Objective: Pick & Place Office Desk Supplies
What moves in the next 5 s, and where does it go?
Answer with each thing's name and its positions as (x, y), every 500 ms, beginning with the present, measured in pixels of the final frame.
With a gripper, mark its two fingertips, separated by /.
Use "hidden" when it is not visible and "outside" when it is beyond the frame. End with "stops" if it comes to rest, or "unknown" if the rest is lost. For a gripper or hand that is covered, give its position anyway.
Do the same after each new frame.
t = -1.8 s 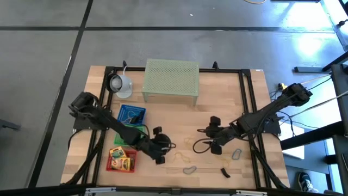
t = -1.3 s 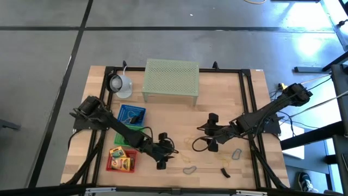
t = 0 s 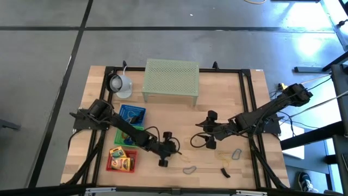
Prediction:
yellow rubber band: (183, 157) (182, 153) (176, 135) (167, 123) hidden hidden hidden hidden hidden (129, 114) (129, 114)
robot's left gripper: (174, 150)/(173, 151) (177, 148)/(177, 148) (175, 130)/(175, 130) (164, 119)/(164, 119) (146, 111)/(146, 111) (138, 111)/(138, 112) (124, 111)/(124, 111) (125, 110)/(127, 112) (146, 115)/(149, 119) (163, 126)/(164, 131) (163, 125)/(165, 130)
robot's right gripper: (198, 135)/(199, 125) (198, 135)/(199, 125) (198, 135)/(198, 125) (197, 135)/(198, 125) (197, 135)/(198, 125) (197, 135)/(198, 125) (197, 135)/(198, 125) (199, 141)/(199, 131) (221, 151)/(224, 142) (231, 160)/(234, 152) (233, 154)/(235, 147)

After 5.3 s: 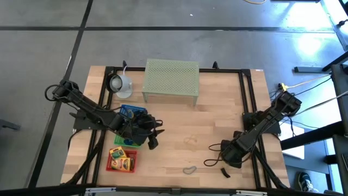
blue hair tie: hidden hidden hidden (204, 139) (194, 137) (187, 134) (186, 133) (184, 132) hidden hidden hidden
robot's left gripper: (163, 125)/(165, 130) (163, 125)/(164, 130) (163, 126)/(164, 130) (166, 126)/(167, 131) (182, 132)/(183, 141) (188, 134)/(188, 142) (188, 134)/(188, 134) (187, 132)/(187, 132) (164, 120)/(164, 120) (135, 115)/(135, 115) (131, 114)/(132, 115)
robot's right gripper: (236, 156)/(237, 149) (236, 155)/(237, 149) (235, 154)/(235, 154) (214, 143)/(214, 142) (195, 136)/(195, 136) (189, 132)/(189, 131) (189, 131)/(189, 131) (190, 136)/(191, 127) (200, 138)/(200, 124) (203, 140)/(204, 127) (205, 142)/(206, 130)

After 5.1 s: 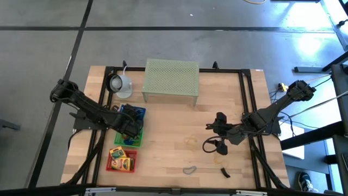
yellow rubber band: (190, 143) (190, 143) (190, 143) (190, 143) (190, 143) (190, 142) (189, 141) (186, 138) (183, 136) stops
robot's left gripper: (131, 114)/(133, 115) (138, 111)/(142, 114) (168, 123)/(170, 129) (174, 130)/(176, 137) (174, 133)/(175, 140) (174, 136)/(175, 143) (173, 136)/(174, 143) (174, 132)/(175, 139) (180, 128)/(181, 137) (184, 131)/(185, 140) (183, 136)/(183, 137)
robot's right gripper: (205, 142)/(206, 130) (206, 141)/(207, 129) (208, 146)/(209, 134) (203, 147)/(201, 136) (193, 144)/(191, 133) (189, 136)/(190, 129) (190, 134)/(190, 134) (187, 134)/(187, 134) (185, 134)/(185, 134) stops

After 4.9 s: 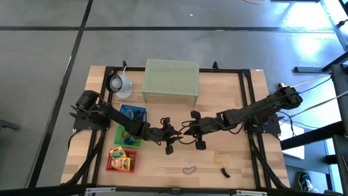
yellow rubber band: (182, 136) (182, 137) (162, 118) hidden hidden hidden hidden hidden (129, 110) stops
robot's left gripper: (183, 134)/(183, 137) (183, 136)/(183, 136) (162, 123)/(162, 123) (135, 107)/(135, 107) (133, 109)/(133, 109) (129, 113)/(131, 115) (133, 107)/(137, 111) (151, 115)/(155, 120) (160, 118)/(163, 123) stops
robot's right gripper: (184, 134)/(184, 134) (185, 139)/(185, 136) (192, 145)/(190, 135) (201, 155)/(198, 144) (198, 156)/(195, 146) (196, 153)/(193, 142) (210, 144)/(212, 134) (221, 156)/(220, 146) (217, 159)/(215, 149) (216, 159)/(213, 151) (214, 155)/(214, 155)

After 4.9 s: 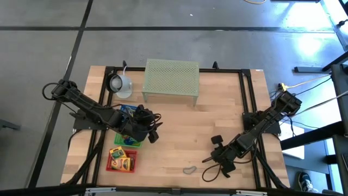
yellow rubber band: hidden (203, 134) (201, 125) (196, 124) (192, 126) (191, 126) (191, 126) (177, 123) (154, 117) (135, 113) hidden
robot's left gripper: (160, 117)/(163, 123) (160, 117)/(163, 123) (166, 118)/(168, 123) (186, 136)/(186, 145) (189, 122)/(191, 132) (192, 120)/(193, 125) (192, 124)/(192, 125) (183, 124)/(183, 124) (148, 114)/(148, 114) (133, 111)/(134, 111) (132, 109)/(132, 110)
robot's right gripper: (215, 156)/(215, 155) (208, 146)/(208, 146) (202, 120)/(202, 120) (196, 124)/(196, 124) (192, 125)/(192, 125) (193, 124)/(193, 124) (193, 125)/(193, 123) (193, 132)/(194, 121) (196, 137)/(196, 124) stops

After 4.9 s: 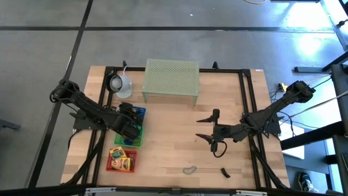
black clip: (225, 173) (225, 173) (225, 173) (225, 173) (225, 173) hidden hidden hidden hidden (201, 132) (190, 133)
robot's left gripper: (132, 110)/(132, 110) (129, 108)/(133, 110) (139, 111)/(143, 113) (152, 115)/(155, 119) (154, 115)/(157, 119) (154, 110)/(157, 114) (154, 109)/(157, 113) (154, 110)/(157, 113) (163, 112)/(165, 116) (182, 127)/(183, 134) (189, 128)/(189, 136)
robot's right gripper: (196, 134)/(197, 122) (196, 134)/(197, 122) (207, 151)/(205, 140) (222, 169)/(222, 159) (225, 181)/(225, 171) (221, 173)/(219, 164) (222, 167)/(220, 161) (223, 164)/(222, 162) (213, 151)/(213, 151) (199, 130)/(199, 130) (186, 135)/(186, 134)

